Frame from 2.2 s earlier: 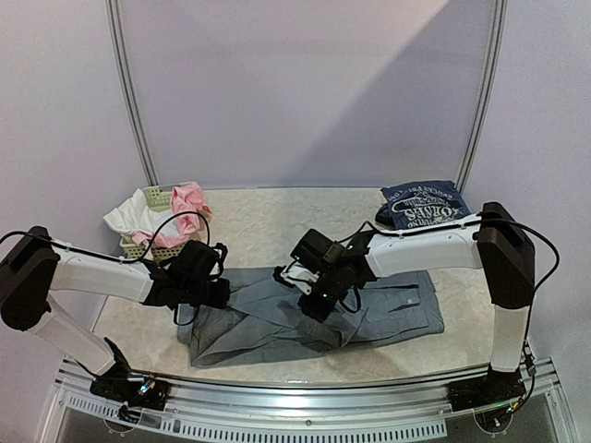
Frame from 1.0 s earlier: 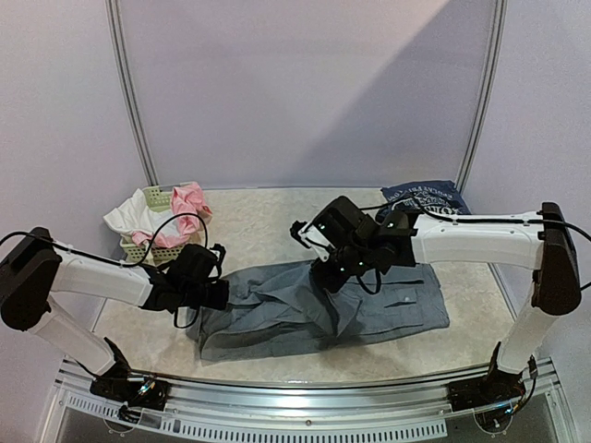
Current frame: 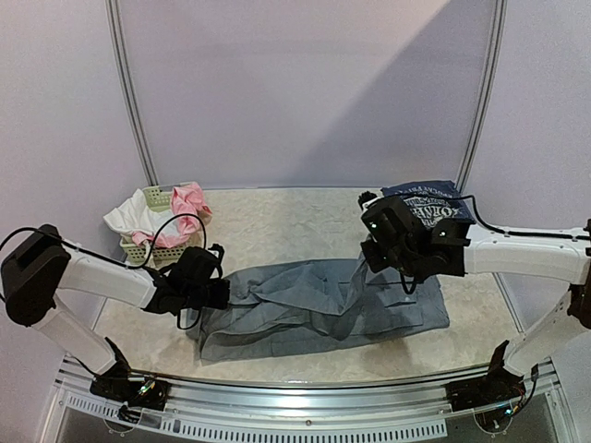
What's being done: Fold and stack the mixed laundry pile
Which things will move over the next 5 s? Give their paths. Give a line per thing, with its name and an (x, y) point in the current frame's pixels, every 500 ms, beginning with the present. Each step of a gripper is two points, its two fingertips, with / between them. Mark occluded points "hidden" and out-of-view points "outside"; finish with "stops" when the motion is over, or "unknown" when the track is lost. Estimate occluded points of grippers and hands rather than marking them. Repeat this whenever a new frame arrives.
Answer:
gray button-up shirt: (317, 306) (319, 304) (317, 306) (317, 306) (317, 306) (317, 306) (320, 305) (322, 300) (318, 298) (296, 313) (289, 317)
robot's left gripper: (226, 290)/(226, 290) (223, 289)/(223, 289) (221, 287)/(221, 287) (219, 283)/(220, 283) (207, 274)/(229, 279) (215, 323)/(235, 332) (217, 335)/(217, 335) (224, 299)/(224, 299) (227, 261)/(227, 261) (229, 232)/(229, 232) (230, 227)/(237, 230)
robot's right gripper: (376, 239)/(376, 239) (398, 210)/(399, 210) (426, 251)/(427, 251) (420, 265)/(435, 266) (396, 244)/(413, 243) (358, 262)/(375, 260) (367, 281)/(383, 278) (371, 285)/(388, 283) (362, 298)/(378, 296) (318, 334)/(331, 331) (316, 325)/(330, 319)

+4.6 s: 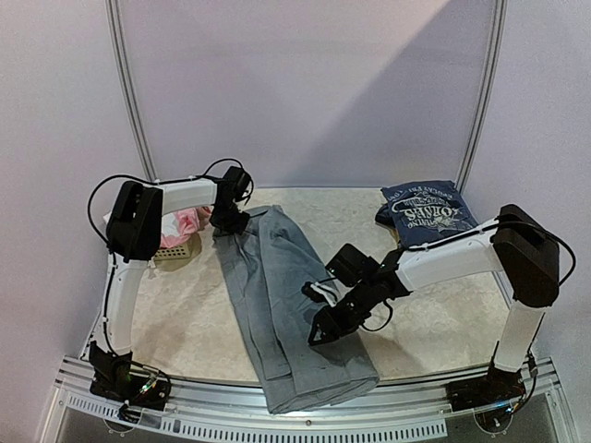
gray button-up shirt: (290, 317) (289, 317) (289, 317) (289, 317) (289, 317) (289, 316) (293, 313) (301, 306) (309, 299) (313, 296) (313, 296)
robot's left gripper: (232, 231)/(232, 231) (228, 225)/(239, 230) (218, 214)/(241, 222) (215, 230)/(245, 239) (228, 239)/(258, 249) (230, 246)/(259, 256) (231, 253)/(259, 263) (232, 255)/(259, 266) (230, 262)/(257, 275) (230, 283)/(256, 300) (236, 306)/(261, 327)
robot's right gripper: (311, 344)/(323, 339) (318, 308)/(334, 302) (318, 229)/(336, 231) (309, 221)/(321, 226) (307, 237)/(316, 242) (306, 244)/(308, 245) (318, 244)/(318, 244) (345, 241)/(345, 241) (349, 233)/(350, 235) (342, 221)/(357, 231) (345, 243)/(370, 249)

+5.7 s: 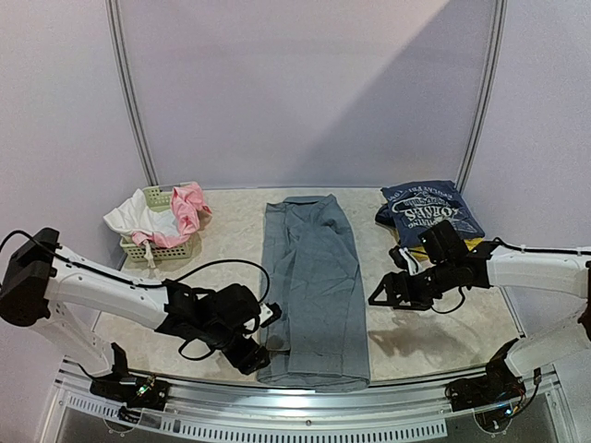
gray button-up shirt: (313, 296) (313, 296) (314, 296) (315, 297) (315, 297) (315, 297) (314, 292) (313, 275) (311, 259) (310, 249) (308, 241)
robot's left gripper: (249, 343)/(268, 365) (258, 362)/(273, 381) (269, 374)/(275, 381) (275, 378)/(275, 378) (275, 378)/(275, 378) (277, 378)/(277, 378) (276, 366)/(276, 366) (270, 337)/(270, 337) (263, 282)/(263, 282) (264, 243)/(264, 243) (264, 244)/(264, 244)
robot's right gripper: (369, 302)/(393, 306) (369, 341)/(390, 340) (369, 355)/(389, 352) (367, 365)/(381, 362) (367, 375)/(379, 373) (372, 377)/(374, 376) (371, 363)/(372, 363) (365, 326)/(366, 326) (356, 285)/(356, 285) (351, 236)/(352, 236) (343, 237)/(344, 237)

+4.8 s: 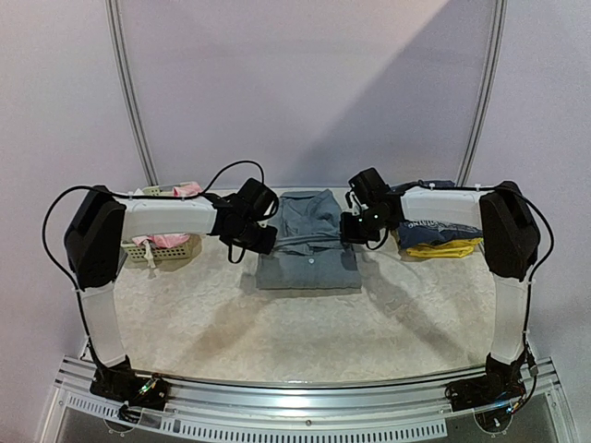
robot's left gripper: (264, 243)/(264, 243) (265, 247)/(265, 247) (254, 247)/(269, 251) (239, 226)/(271, 235) (268, 257)/(285, 269) (286, 266)/(295, 271) (279, 289)/(285, 293) (280, 282)/(286, 286) (280, 274)/(286, 277) (275, 276)/(280, 279) (276, 279)/(280, 281)
robot's right gripper: (344, 238)/(345, 238) (343, 243)/(343, 244) (342, 245)/(343, 245) (341, 245)/(342, 245) (340, 248)/(341, 249) (339, 248)/(340, 249) (339, 248)/(340, 249) (331, 245)/(347, 247) (326, 226)/(354, 229) (317, 245)/(330, 245) (308, 277)/(310, 277)

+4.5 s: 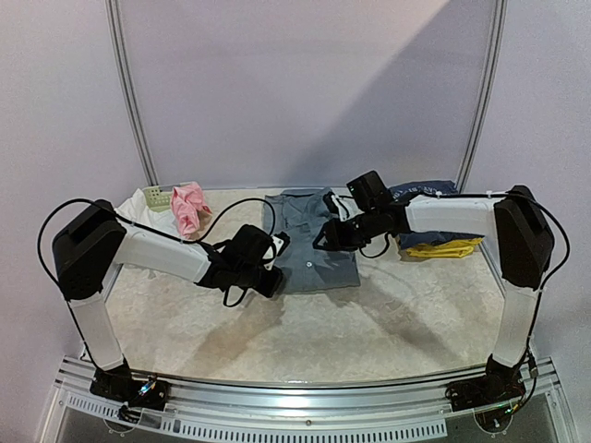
gray button-up shirt: (307, 243) (307, 244) (307, 244) (308, 244) (308, 244) (308, 244) (309, 246) (312, 253) (314, 259) (316, 265) (317, 268)
robot's left gripper: (275, 276)/(280, 279) (276, 279)/(280, 281) (272, 284)/(275, 286) (272, 279)/(275, 281) (304, 256)/(308, 258) (308, 270)/(311, 272) (306, 275)/(309, 276) (302, 297)/(305, 298) (298, 307)/(301, 310) (278, 309)/(282, 312) (270, 311)/(275, 315)
robot's right gripper: (315, 246)/(326, 246) (308, 277)/(311, 278) (319, 281)/(322, 282) (324, 281)/(328, 282) (314, 257)/(318, 258) (317, 267)/(321, 268) (317, 270)/(320, 271) (320, 288)/(324, 288) (326, 296)/(331, 297) (339, 308)/(345, 308) (347, 315)/(355, 314)

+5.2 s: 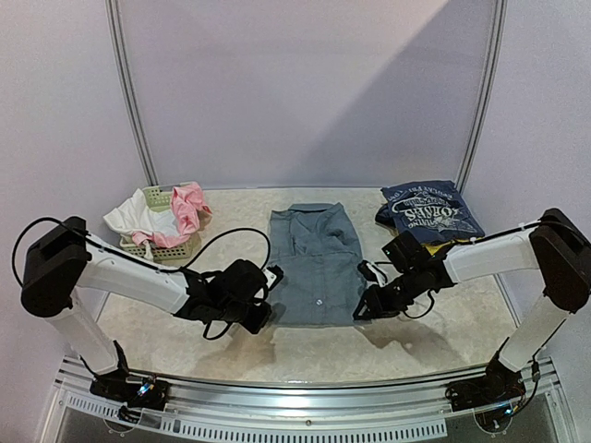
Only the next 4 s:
gray button-up shirt: (317, 268) (317, 268) (317, 268) (317, 268) (316, 266) (313, 273) (310, 289) stops
robot's left gripper: (263, 309)/(269, 313) (274, 283)/(291, 306) (316, 305)/(319, 334) (320, 309)/(319, 334) (320, 314)/(320, 318) (316, 326)/(316, 327) (309, 345)/(309, 345) (316, 331)/(316, 331) (316, 280)/(316, 280)
robot's right gripper: (355, 316)/(365, 316) (360, 297)/(377, 297) (380, 285)/(402, 290) (380, 286)/(403, 291) (379, 287)/(403, 292) (376, 269)/(397, 273) (369, 267)/(377, 268) (348, 300)/(349, 300) (350, 314)/(351, 314)

